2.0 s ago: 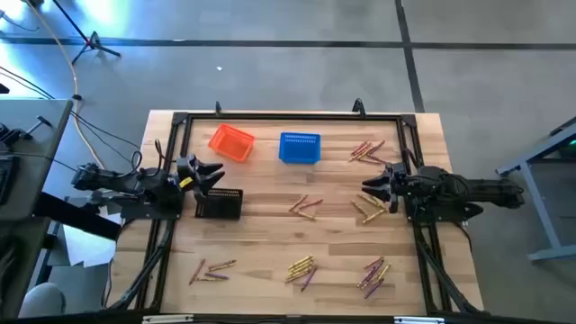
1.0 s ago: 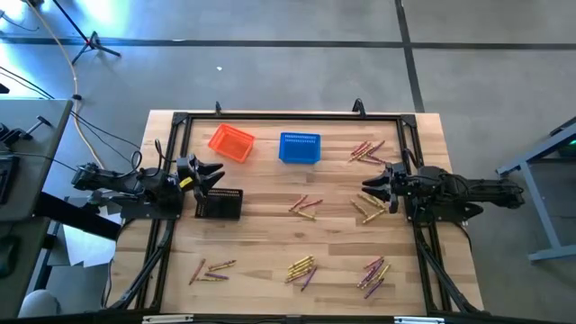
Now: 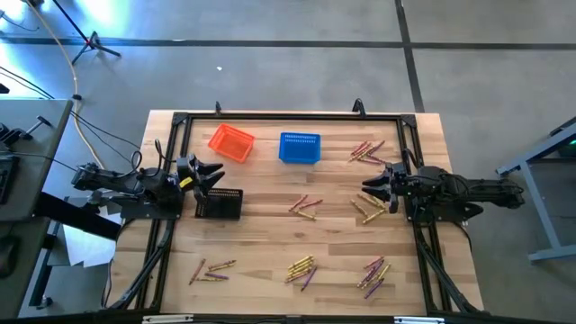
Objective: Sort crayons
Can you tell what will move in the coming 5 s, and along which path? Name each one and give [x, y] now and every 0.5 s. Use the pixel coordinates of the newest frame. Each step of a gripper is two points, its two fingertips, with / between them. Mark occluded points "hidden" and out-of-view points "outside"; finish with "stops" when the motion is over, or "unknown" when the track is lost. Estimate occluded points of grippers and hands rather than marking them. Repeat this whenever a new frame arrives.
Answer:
robot's right gripper: [363, 189]/[363, 184] [363, 189]/[363, 184] [363, 189]/[363, 184] [363, 189]/[363, 184] [363, 187]/[363, 182] [363, 177]/[364, 172] [365, 169]/[367, 165] [369, 160]/[372, 156] [368, 162]/[371, 158] [369, 162]/[370, 158] [378, 168]/[381, 166]

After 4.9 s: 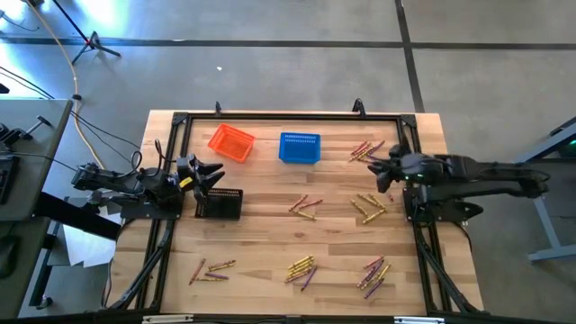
red crayon: [387, 193] [387, 193] [387, 193] [387, 193] [387, 193] [387, 193] [387, 193] [372, 180] [357, 167] [322, 143] [305, 145]
robot's right gripper: [371, 167]/[374, 164] [382, 185]/[386, 183] [383, 182]/[389, 178] [384, 182]/[390, 177] [383, 180]/[389, 176] [385, 193]/[391, 189] [383, 191]/[387, 189] [383, 191]/[384, 190] [362, 169]/[363, 169] [314, 136]/[314, 136] [304, 143]/[306, 142]

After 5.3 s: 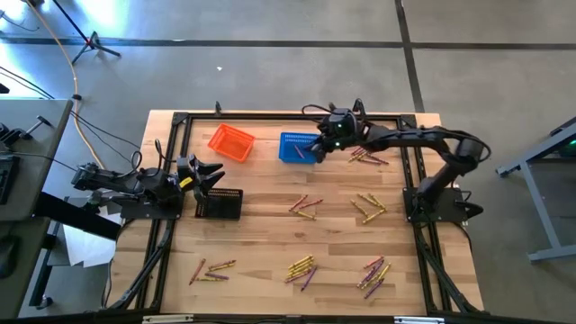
red crayon: [311, 203] [311, 203] [311, 203] [311, 203] [313, 204] [314, 204] [311, 182] [304, 149] hidden hidden hidden
red crayon: [298, 203] [298, 203] [298, 203] [298, 203] [295, 200] [290, 194] [281, 183] [275, 175] [271, 171] [268, 167] [266, 166]
robot's right gripper: [305, 151]/[307, 148] [352, 187]/[357, 184] [329, 197]/[330, 192] [314, 202]/[315, 196] [312, 206]/[312, 201] [318, 212]/[318, 211] [299, 168]/[299, 167] [301, 142]/[301, 141] [294, 142]/[296, 136] [279, 148]/[280, 142] [264, 158]/[264, 152]

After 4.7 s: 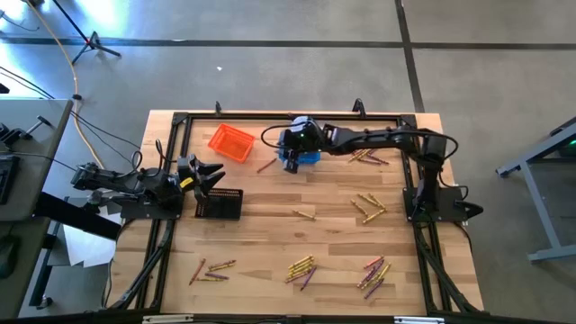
red crayon: [266, 166] [266, 166] [266, 166] [266, 166] [266, 167] [266, 167] [268, 158] [292, 140] [299, 146] stops
robot's right gripper: [275, 152]/[276, 146] [266, 163]/[266, 157] [266, 167]/[265, 161] [263, 170]/[262, 165] [264, 174]/[263, 169] [260, 175]/[260, 174] [264, 161]/[264, 160] [292, 145]/[292, 145] [298, 152]/[299, 152] [295, 153]/[296, 150] [312, 149]/[313, 146]

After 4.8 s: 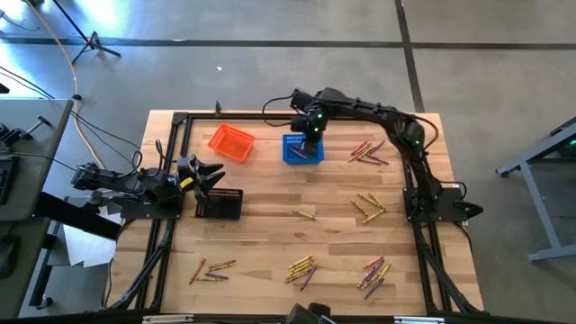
yellow crayon: [304, 215] [304, 215] [304, 215] [304, 215] hidden hidden hidden hidden hidden hidden [291, 188]
robot's right gripper: [306, 150]/[307, 147] [320, 169]/[320, 165] [318, 205]/[318, 200] [304, 200]/[305, 195] [300, 211]/[302, 206] [301, 216]/[303, 212] [302, 215]/[304, 211] [301, 210]/[301, 210] [299, 196]/[299, 196] [293, 188]/[293, 187] [291, 186]/[291, 186]

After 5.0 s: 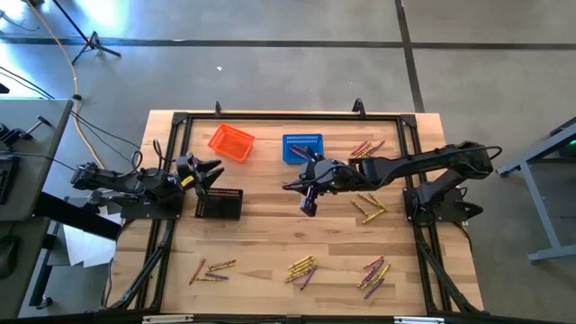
yellow crayon: [291, 188] [286, 186] [281, 182] [280, 180] [278, 175] [276, 172] [273, 174] [269, 175] stops
robot's left gripper: [221, 162]/[224, 169] [224, 167]/[224, 173] [235, 174]/[234, 182] [262, 178]/[262, 187] [272, 182]/[273, 191] [272, 179]/[273, 188] [271, 176]/[272, 185] [271, 174]/[272, 183] [271, 174]/[272, 183] [283, 177]/[283, 182] [281, 180]/[281, 180]
robot's right gripper: [291, 186]/[291, 186] [288, 185]/[288, 185] [280, 179]/[280, 179] [280, 179]/[280, 179] [278, 171]/[278, 171] [274, 171]/[274, 171] [270, 172]/[270, 172] stops

